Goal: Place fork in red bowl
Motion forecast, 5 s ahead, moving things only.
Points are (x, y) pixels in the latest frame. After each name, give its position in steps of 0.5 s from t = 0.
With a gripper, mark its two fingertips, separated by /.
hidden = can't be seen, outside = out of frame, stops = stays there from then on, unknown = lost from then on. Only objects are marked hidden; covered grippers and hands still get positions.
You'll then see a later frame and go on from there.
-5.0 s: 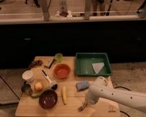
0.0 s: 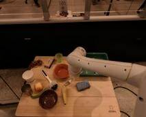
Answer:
metal fork: (72, 80) (71, 78) (71, 77) (70, 76) (69, 74) (69, 73) (68, 71) (67, 70) (67, 69) (66, 67) (65, 66)
robot's right gripper: (72, 80)/(71, 79) (68, 79)/(67, 78) (64, 78)/(64, 77) (62, 77)/(62, 76) (61, 75)/(60, 75) (61, 73)/(60, 73) (60, 71)/(60, 71) (61, 70)/(61, 70) (63, 69)/(62, 69) (64, 69)/(63, 68) (64, 69)/(63, 68)

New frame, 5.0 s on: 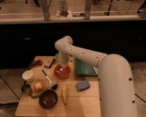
metal fork: (65, 66) (66, 66) (66, 67) (66, 67) (66, 67) (67, 68) (67, 68) (67, 68) stops
robot's right gripper: (64, 69)/(63, 68) (65, 70)/(62, 67) (66, 71)/(61, 67) (67, 71)/(61, 66) (68, 71)/(60, 64) (67, 71)/(61, 65) (69, 72)/(60, 63) stops

